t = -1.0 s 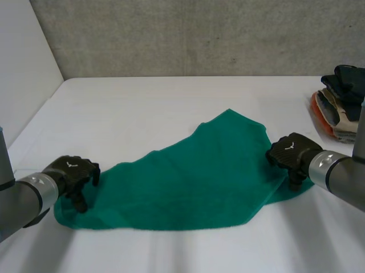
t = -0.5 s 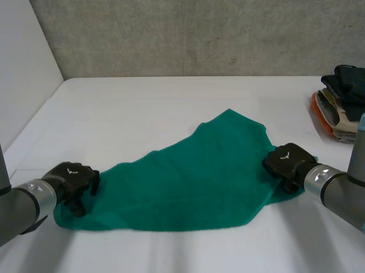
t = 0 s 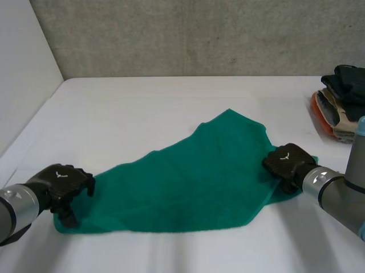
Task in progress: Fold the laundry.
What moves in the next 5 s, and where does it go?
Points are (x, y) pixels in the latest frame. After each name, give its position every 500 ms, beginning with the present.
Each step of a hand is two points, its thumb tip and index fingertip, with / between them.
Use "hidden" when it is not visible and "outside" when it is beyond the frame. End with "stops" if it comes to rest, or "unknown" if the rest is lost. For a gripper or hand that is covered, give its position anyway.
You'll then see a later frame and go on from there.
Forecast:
green towel: (194, 183) (198, 171) (201, 159) (201, 151) (197, 150) (195, 154) (186, 113) (182, 58) (187, 102) (191, 136) (191, 136)
left black-gloved robot hand: (71, 225)/(90, 194) (87, 199)/(102, 170) (102, 174)/(115, 146) (117, 164)/(129, 139) (131, 177)/(146, 156) (116, 174)/(127, 159) (94, 191)/(106, 172) outside outside (69, 115)/(75, 102) (74, 119)/(80, 106)
right black-gloved robot hand: (289, 191)/(269, 171) (276, 178)/(260, 161) (264, 166)/(251, 151) (256, 163)/(245, 148) (255, 172)/(243, 155) (266, 180)/(250, 163) (276, 195)/(251, 176) outside outside (271, 193)/(259, 163) (266, 187)/(253, 159)

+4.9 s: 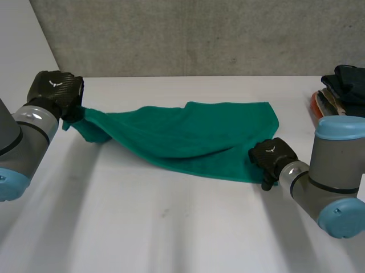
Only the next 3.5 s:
green towel: (191, 136) (191, 136) (182, 133) (197, 183) (201, 36) (186, 114) (188, 156) (191, 151)
left black-gloved robot hand: (74, 119)/(80, 106) (73, 119)/(78, 106) (74, 126)/(80, 114) (58, 212)/(75, 195) outside (72, 149)/(81, 134) (63, 160)/(75, 146) (87, 131)/(100, 106)
right black-gloved robot hand: (266, 188)/(253, 161) (266, 180)/(254, 154) (280, 140)/(271, 122) (343, 205)/(317, 189) (350, 14)/(344, 5) (301, 120)/(289, 106) (310, 169)/(292, 154) (297, 138)/(287, 123)

